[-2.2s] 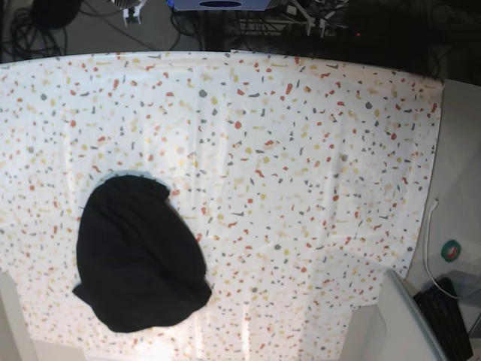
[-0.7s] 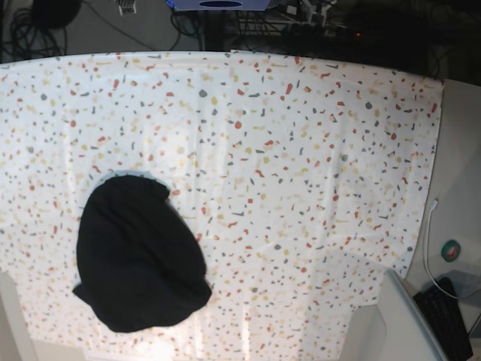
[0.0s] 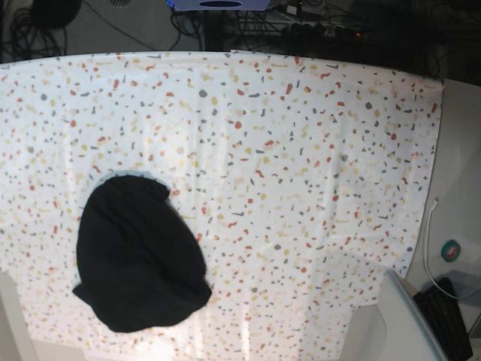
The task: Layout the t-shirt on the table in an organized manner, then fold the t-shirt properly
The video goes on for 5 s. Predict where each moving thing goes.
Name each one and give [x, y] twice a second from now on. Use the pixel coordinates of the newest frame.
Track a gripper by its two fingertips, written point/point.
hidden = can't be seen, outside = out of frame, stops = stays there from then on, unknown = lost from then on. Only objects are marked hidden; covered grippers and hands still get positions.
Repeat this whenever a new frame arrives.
black t-shirt: [140, 258] [140, 258] [140, 258] [140, 258] [140, 258] [140, 258] [140, 258] [143, 246] [150, 214] [156, 188] [177, 183]
robot's left gripper: outside [337, 10]/[337, 10] [337, 74]/[337, 74] [340, 155]/[340, 155] [313, 201]/[313, 200] [357, 167]/[357, 167] [377, 163]/[351, 164] [376, 156]/[350, 156] [344, 165]/[318, 164] [249, 172]/[223, 168] [222, 176]/[222, 176]
robot's right gripper: outside outside [81, 71]/[81, 71] [74, 165]/[73, 165] [85, 218]/[85, 218] [128, 208]/[95, 206] [178, 217]/[147, 225] [169, 189]/[168, 189] [182, 124]/[181, 125] [119, 193]/[103, 196] [94, 219]/[80, 219]

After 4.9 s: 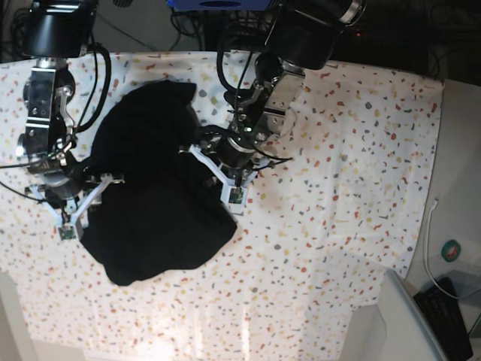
black t-shirt: [156, 188] [259, 165] [269, 164] [258, 163] [237, 160] [216, 222] [204, 228] [213, 226] [211, 224] [204, 218] [197, 209]
robot's left gripper: [218, 180]/[206, 179] [335, 153]/[334, 153] [342, 149]/[341, 149] [344, 149]/[344, 149] [351, 172]/[350, 172] [360, 261]/[359, 262] [391, 273]/[390, 273] [350, 325]/[349, 325] [338, 265]/[337, 265] [353, 184]/[352, 184] [349, 176]/[348, 176]
robot's right gripper: [95, 212]/[81, 213] [116, 247]/[101, 247] [189, 232]/[160, 238] [169, 212]/[168, 212] [69, 220]/[68, 220] [23, 271]/[22, 271] [1, 236]/outside [9, 294]/[8, 294] [51, 278]/[20, 271] [138, 188]/[110, 178] [139, 183]/[136, 182]

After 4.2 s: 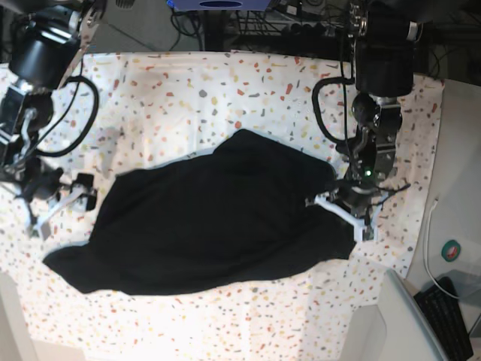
black t-shirt: [209, 223] [201, 214] [194, 206] [187, 200] [186, 201] [186, 201] [183, 202] [180, 203] [177, 208] [178, 227] [180, 245]
robot's left gripper: [342, 225]/[341, 225] [351, 174]/[350, 174] [345, 171]/[345, 171] [355, 166]/[320, 167] [349, 127]/[323, 135] [311, 137]/[310, 137] [316, 135]/[315, 135] [335, 138]/[335, 138] [382, 212]/[382, 212] outside [330, 290]/[329, 289]
robot's right gripper: [87, 215]/[57, 208] [143, 192]/[116, 181] [115, 176]/[114, 176] [70, 228]/[68, 227] [81, 182]/[52, 178] [118, 143]/[90, 137] [145, 133]/[120, 128] [146, 114]/[145, 114] [71, 178]/[69, 178] outside [0, 262]/outside

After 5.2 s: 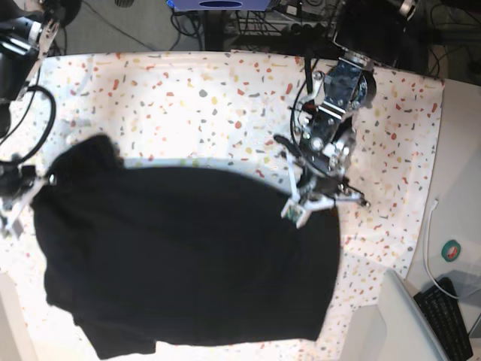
black t-shirt: [180, 253] [184, 239] [187, 225] [188, 223] stops
robot's left gripper: [321, 209]/[320, 209] [335, 162]/[326, 160] [381, 115]/[353, 121] [367, 115]/[346, 127] [368, 114]/[347, 126] [387, 117]/[368, 131] [392, 116]/[374, 131] [392, 117]/[374, 131] [392, 116]/[374, 131] [392, 116]/[373, 130] [353, 101]/[334, 115]
robot's right gripper: [42, 200]/[41, 200] [56, 161]/[55, 161] [59, 144]/[41, 144] [41, 137]/[23, 132] [50, 120]/[46, 119] [69, 126]/[69, 126] [75, 116]/[74, 116] [65, 117]/[65, 117] [46, 144]/[24, 134] [59, 131]/[41, 125] [54, 126]/[54, 125]

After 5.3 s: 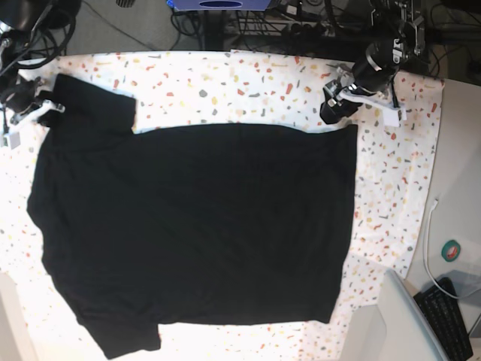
black t-shirt: [187, 220] [187, 220] [187, 220] [188, 219] [189, 216] [191, 213] [192, 220] [194, 227] stops
robot's left gripper: [348, 108]/[329, 121] [366, 118]/[352, 137] [357, 132]/[343, 150] [358, 138]/[357, 138] [363, 103]/[362, 104] [357, 167]/[357, 167] [358, 196]/[357, 197] [355, 208]/[354, 209] [354, 207]/[347, 214] [381, 159]/[366, 177] [367, 161]/[352, 179]
robot's right gripper: [54, 126]/[54, 125] [55, 125]/[54, 125] [55, 125]/[54, 125] [55, 121]/[55, 121] [53, 99]/[52, 99] [33, 175]/[32, 175] [52, 217]/[51, 217] [62, 233]/[62, 233] [64, 235]/[57, 233] [44, 196]/[29, 190] [44, 161]/[32, 152]

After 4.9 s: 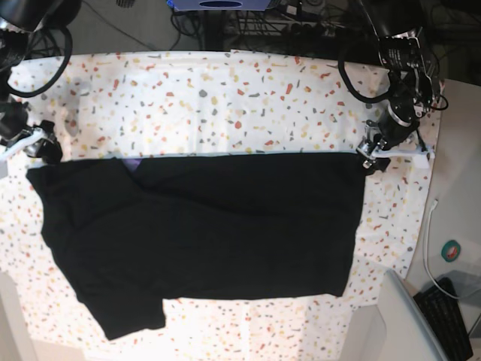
black t-shirt: [195, 229] [195, 229] [196, 219] [198, 198] [198, 172] [198, 159] [195, 158] stops
robot's left gripper: [379, 153]/[365, 172] [357, 168]/[350, 178] [355, 164]/[354, 165] [364, 153]/[363, 154] [372, 99]/[371, 100] [374, 103]/[371, 105] [429, 89]/[409, 113] [439, 122]/[439, 123] [434, 129]/[420, 139] stops
robot's right gripper: [53, 166]/[40, 159] [38, 168]/[30, 157] [48, 184]/[41, 166] [37, 169]/[36, 169] [37, 91]/[37, 91] [41, 98]/[33, 89] [11, 96]/[3, 85] [7, 170]/outside [40, 211]/[28, 203] [20, 206]/[20, 206] [32, 206]/[21, 199]

